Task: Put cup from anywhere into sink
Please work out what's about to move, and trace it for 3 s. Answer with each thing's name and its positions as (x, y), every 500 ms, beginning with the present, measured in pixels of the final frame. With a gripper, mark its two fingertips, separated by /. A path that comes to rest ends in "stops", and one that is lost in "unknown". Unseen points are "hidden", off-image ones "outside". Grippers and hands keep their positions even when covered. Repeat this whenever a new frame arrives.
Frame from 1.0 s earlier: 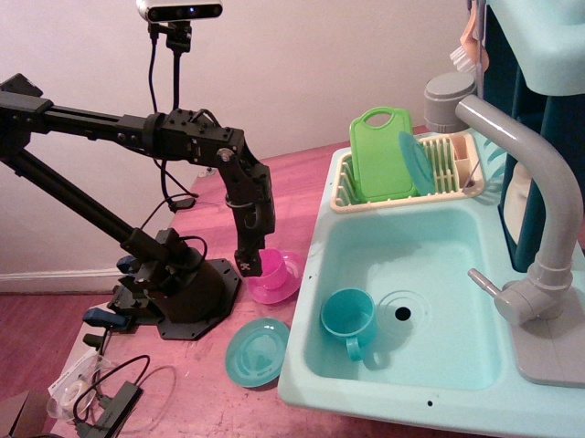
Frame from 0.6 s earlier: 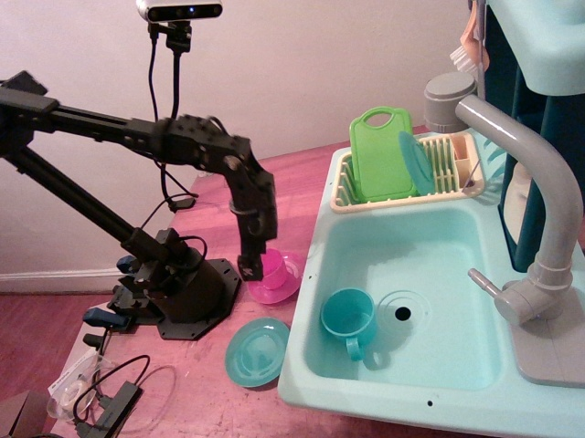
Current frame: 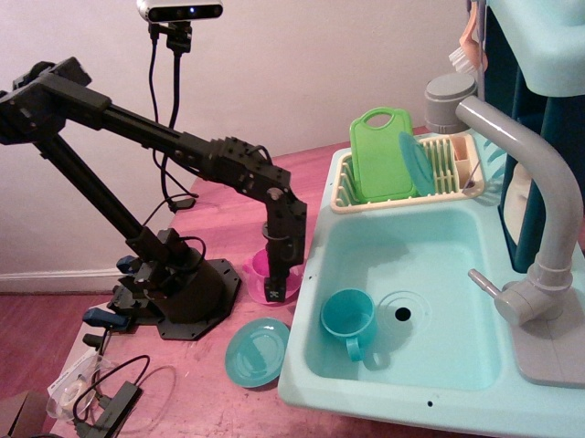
pink cup: (271, 268) (277, 270) (283, 271) (276, 237) (314, 202) (395, 240) (388, 273)
black robot gripper: (275, 300)/(278, 274) (277, 299)/(280, 278) (276, 295)/(278, 283) (259, 257)/(263, 248) (289, 218)/(292, 209) (360, 260)/(363, 251) (353, 294)/(356, 284)

